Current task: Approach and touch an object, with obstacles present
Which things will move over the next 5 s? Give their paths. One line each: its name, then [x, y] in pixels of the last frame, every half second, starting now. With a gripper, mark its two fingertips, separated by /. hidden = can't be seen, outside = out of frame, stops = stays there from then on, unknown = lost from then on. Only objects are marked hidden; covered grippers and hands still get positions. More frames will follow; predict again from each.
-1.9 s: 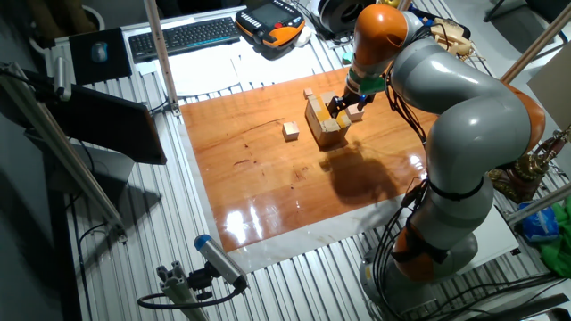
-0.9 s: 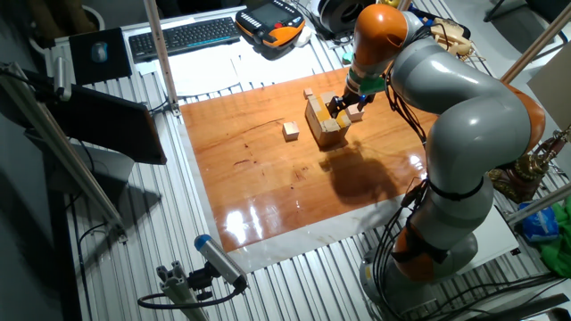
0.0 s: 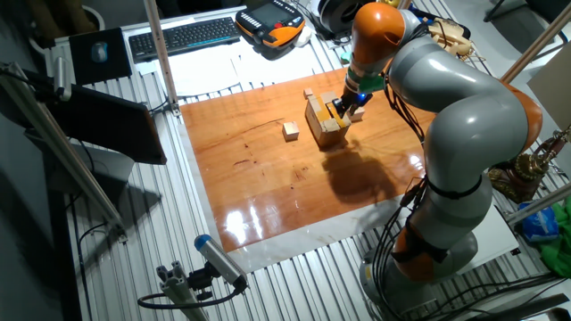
gripper: [340, 117]/[350, 114] [345, 115]/[345, 115] [344, 114]/[344, 114] [340, 111]/[340, 111] [335, 106]/[335, 106] [331, 104]/[331, 104] [327, 103]/[327, 103] stops

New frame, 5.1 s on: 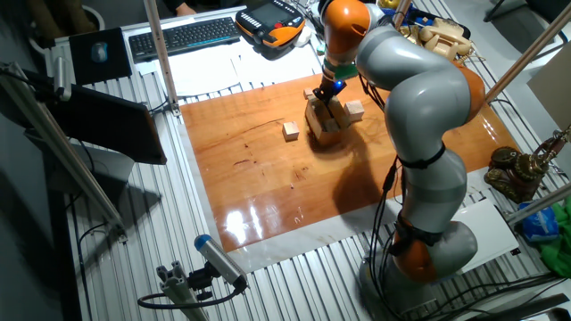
gripper: [325, 102]/[325, 102] [325, 103]/[325, 103] [324, 101]/[324, 101] [322, 94]/[322, 94] [319, 90]/[319, 90] [316, 88]/[316, 88] [313, 88]/[313, 88] [312, 92]/[312, 92] [311, 94]/[311, 94] stops

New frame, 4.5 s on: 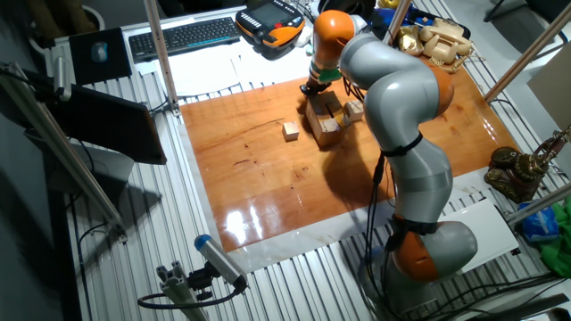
gripper: [310, 97]/[310, 97] [310, 98]/[310, 98] [309, 99]/[309, 99] [309, 99]/[309, 99] [309, 99]/[309, 99] [309, 95]/[309, 95] [310, 96]/[310, 96] [314, 92]/[314, 92] [319, 87]/[319, 87] [324, 84]/[324, 84] [327, 82]/[327, 82]

